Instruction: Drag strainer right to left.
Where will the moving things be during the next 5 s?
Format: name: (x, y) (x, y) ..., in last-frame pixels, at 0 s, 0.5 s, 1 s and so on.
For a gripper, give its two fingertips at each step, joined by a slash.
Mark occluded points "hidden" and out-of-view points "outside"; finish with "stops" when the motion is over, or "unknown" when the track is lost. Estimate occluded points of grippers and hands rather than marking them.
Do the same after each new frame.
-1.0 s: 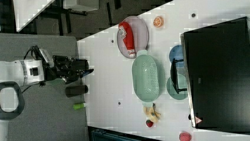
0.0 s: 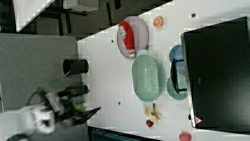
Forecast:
green oval strainer: (146, 78) (146, 78) (146, 78) (144, 79) (142, 79) (138, 80) (133, 82) (126, 83) (119, 83) (112, 83) (107, 84)
black robot gripper: (89, 90)/(101, 107) (116, 82)/(124, 98) (141, 74)/(145, 90) (141, 75)/(144, 90) (140, 76)/(143, 90) (136, 76)/(139, 90) (131, 77)/(132, 91) (124, 77)/(125, 91) (117, 78)/(118, 92) (111, 79)/(112, 92) (109, 80)/(110, 93)

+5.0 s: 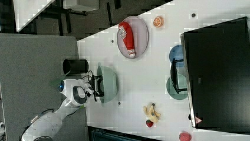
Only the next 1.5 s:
black robot gripper: (109, 80)/(110, 93) (102, 80)/(104, 92) (95, 79)/(98, 91) (88, 79)/(92, 90)

